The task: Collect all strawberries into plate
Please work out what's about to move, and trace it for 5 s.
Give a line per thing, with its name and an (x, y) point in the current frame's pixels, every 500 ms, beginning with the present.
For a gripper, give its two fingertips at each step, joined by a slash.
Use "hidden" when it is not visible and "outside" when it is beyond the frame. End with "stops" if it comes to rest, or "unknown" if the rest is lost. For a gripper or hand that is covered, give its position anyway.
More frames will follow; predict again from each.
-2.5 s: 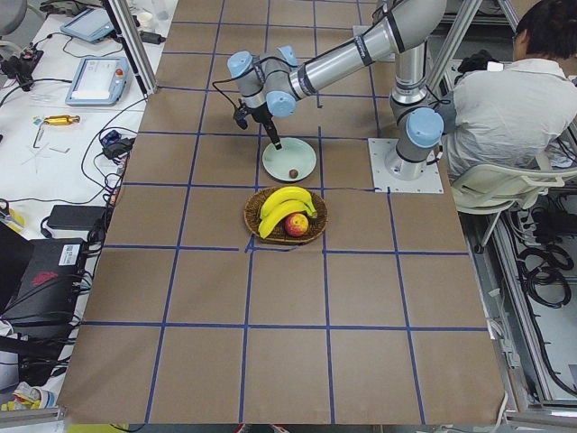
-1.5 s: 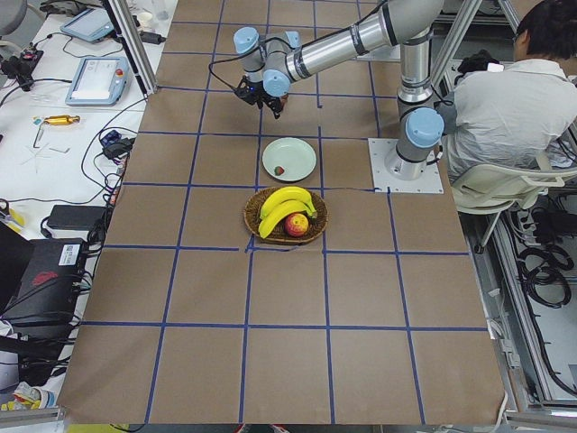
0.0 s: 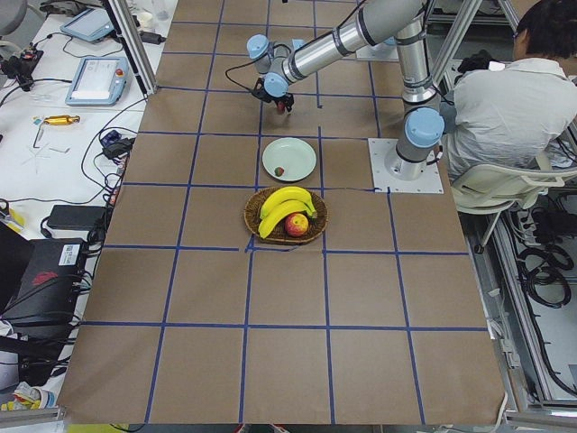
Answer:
small red strawberry: (280, 107) (279, 108) (278, 116) (280, 139) (281, 161) stops
robot's left gripper: (291, 111)/(280, 106) (286, 109)/(280, 107) (280, 121)/(275, 117) (286, 148)/(283, 144) (284, 153)/(279, 143) (275, 131)/(270, 119) (278, 109)/(273, 95) (280, 99)/(276, 85) (285, 102)/(281, 88) (286, 104)/(283, 93) (285, 102)/(284, 96)

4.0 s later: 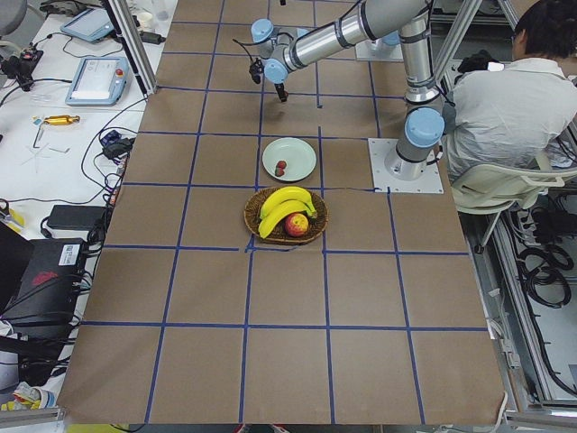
small red strawberry: (284, 95) (282, 94) (280, 94) (279, 93) (278, 115) (277, 137) (281, 152) (285, 167) (287, 174) stops
robot's left gripper: (285, 102)/(281, 88) (286, 104)/(283, 93) (285, 102)/(284, 96) (280, 99)/(280, 93) (273, 120)/(274, 115) (279, 142)/(282, 136) (278, 149)/(286, 134) (265, 134)/(270, 119) (258, 104)/(262, 89) (269, 84)/(271, 69) (287, 73)/(289, 57)

